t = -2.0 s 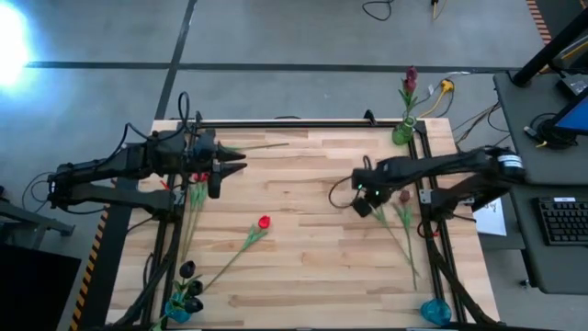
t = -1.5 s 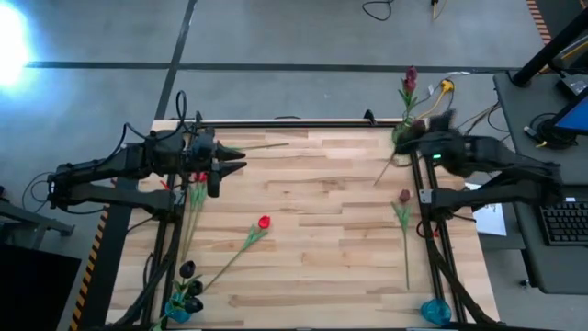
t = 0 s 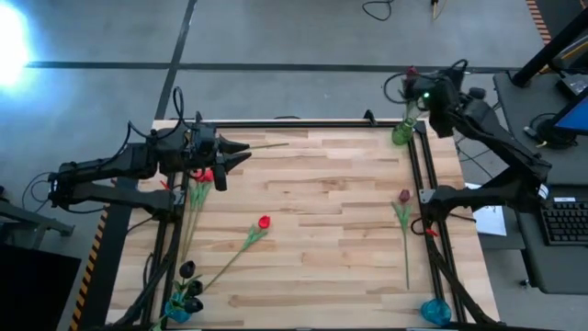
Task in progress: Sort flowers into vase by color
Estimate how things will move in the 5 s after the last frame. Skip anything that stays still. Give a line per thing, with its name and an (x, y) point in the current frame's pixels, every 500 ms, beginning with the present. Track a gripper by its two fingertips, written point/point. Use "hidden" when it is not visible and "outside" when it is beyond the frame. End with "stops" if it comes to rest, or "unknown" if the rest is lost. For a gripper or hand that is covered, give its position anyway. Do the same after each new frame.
purple tulip: (404, 234) (404, 234) (404, 234) (404, 234) (404, 234) (404, 234) (404, 233) (405, 232) (405, 231) (379, 178) (447, 108)
robot's right gripper: (443, 80)/(443, 80) (430, 85)/(430, 85) (427, 89)/(431, 90) (417, 96)/(427, 97) (411, 121)/(423, 121) (384, 179)/(394, 179) (393, 212)/(401, 211) (399, 208)/(406, 206) (397, 205)/(398, 205) (379, 149)/(380, 149) (451, 91)/(452, 91)

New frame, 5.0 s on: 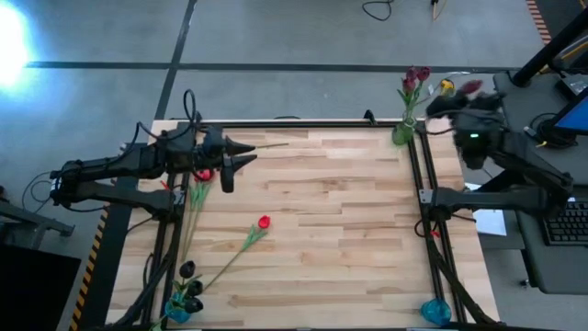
purple tulip: (447, 108) (445, 98) (432, 94) (423, 100) (418, 105) stops
robot's left gripper: (255, 148)/(257, 155) (258, 143)/(260, 149) (258, 144)/(260, 150) (259, 145)/(261, 151) (258, 145)/(260, 151) (253, 147)/(254, 154) (246, 162)/(248, 168) (252, 193)/(253, 199) (244, 217)/(246, 222) (249, 233)/(251, 240) (252, 235)/(256, 243)
robot's right gripper: (451, 91)/(452, 91) (456, 80)/(456, 80) (440, 75)/(440, 75) (429, 90)/(430, 90) (416, 102)/(421, 103) (411, 107)/(424, 110) (400, 142)/(411, 144) (366, 170)/(374, 170) (355, 196)/(362, 193) (362, 186)/(368, 182) (366, 193)/(370, 189)

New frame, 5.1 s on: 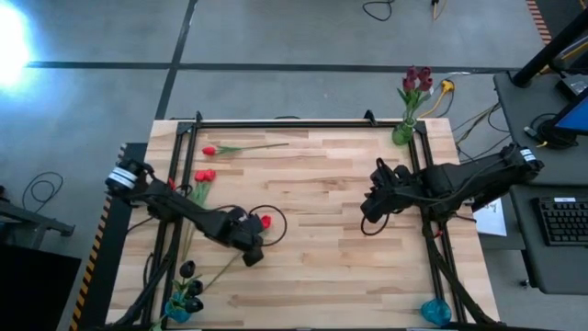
red tulip: (240, 250) (280, 237) (313, 228) (317, 238) (318, 239) (319, 239) (323, 238) (339, 228) (375, 241) (416, 260) (451, 279)
robot's left gripper: (254, 234)/(257, 241) (283, 215)/(283, 216) (325, 213)/(325, 213) (320, 213)/(325, 217) (290, 185)/(296, 191) (265, 188)/(268, 195) (252, 195)/(253, 203) (253, 190)/(252, 199) (265, 182)/(264, 191) (274, 182)/(273, 190) (281, 182)/(280, 191)
robot's right gripper: (366, 193)/(370, 189) (368, 192)/(371, 189) (371, 220)/(374, 218) (351, 231)/(357, 228) (330, 220)/(337, 220) (321, 213)/(325, 214) (321, 210)/(321, 210) (326, 196)/(326, 196) (380, 209)/(380, 209) (432, 249)/(432, 249) (457, 268)/(457, 268)

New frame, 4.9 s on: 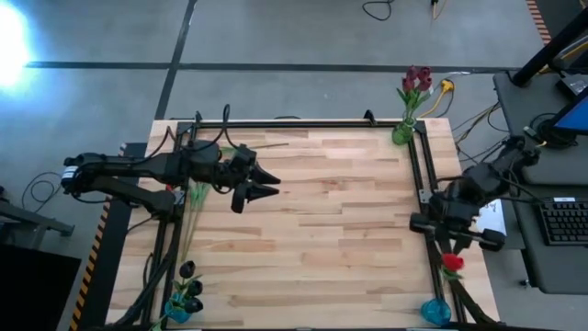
red tulip: (449, 275) (457, 290) (457, 300) (454, 305) (451, 310) (448, 295) (447, 282) (449, 282) (455, 291) (455, 288) (457, 287)
robot's left gripper: (280, 182)/(279, 191) (286, 184)/(285, 192) (285, 183)/(284, 191) (285, 184)/(284, 191) (285, 184)/(284, 191) (278, 186)/(278, 192) (284, 193)/(287, 195) (284, 195)/(289, 199) (270, 183)/(276, 187) (227, 182)/(238, 182) (209, 178)/(221, 179)
robot's right gripper: (454, 263)/(454, 263) (462, 279)/(462, 279) (465, 291)/(465, 291) (467, 299)/(467, 299) (467, 306)/(459, 304) (461, 285)/(450, 280) (461, 281)/(453, 276) (466, 266)/(460, 262) (463, 259)/(457, 254) (455, 246)/(450, 240) (454, 240)/(450, 234)

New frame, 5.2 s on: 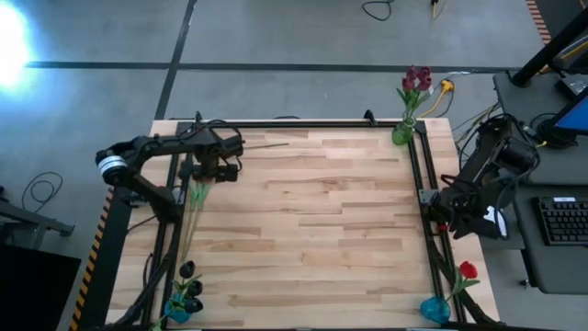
red tulip: (191, 211) (192, 211) (247, 190) (303, 212) (314, 223) (318, 227) (319, 227) (319, 227) (320, 227) (327, 227) (349, 233)
red tulip: (198, 211) (198, 211) (206, 199) stops
robot's left gripper: (204, 181)/(215, 182) (205, 184)/(212, 184) (239, 172)/(239, 172) (298, 182)/(298, 182) (312, 195)/(316, 194) (290, 186)/(304, 188) (271, 177)/(284, 186) (269, 199)/(277, 209) (266, 211)/(273, 222) (250, 201)/(248, 216) (253, 188)/(249, 205)
robot's right gripper: (453, 242)/(450, 236) (444, 236)/(442, 231) (431, 210)/(430, 208) (414, 192)/(413, 190) (402, 203)/(403, 194) (378, 216)/(382, 208) (330, 214)/(340, 209) (310, 204)/(320, 201) (307, 200)/(313, 198) (311, 198)/(311, 198) (327, 212)/(327, 212)

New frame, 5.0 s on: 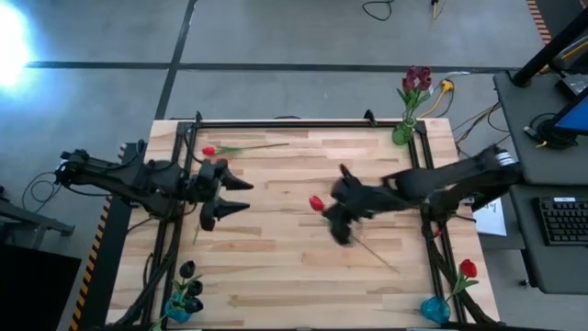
red tulip: (349, 233) (374, 264) (404, 292) (416, 301) (423, 308) (431, 315) (430, 313) (430, 309) (431, 305) (435, 299) (443, 300)
robot's left gripper: (253, 188)/(249, 205) (252, 190)/(245, 208) (253, 184)/(248, 201) (258, 184)/(255, 200) (260, 185)/(258, 200) (260, 183)/(258, 198) (260, 181)/(259, 195) (260, 181)/(259, 195) (260, 180)/(260, 194) (260, 177)/(261, 191) (259, 172)/(261, 187)
robot's right gripper: (327, 212)/(327, 212) (362, 257)/(362, 257) (399, 284)/(399, 284) (418, 297)/(418, 296) (427, 307)/(426, 307) (438, 317)/(438, 317) (438, 314)/(437, 314) (435, 312)/(435, 312) (437, 314)/(432, 310) (445, 307)/(431, 296) (462, 308)/(445, 295)

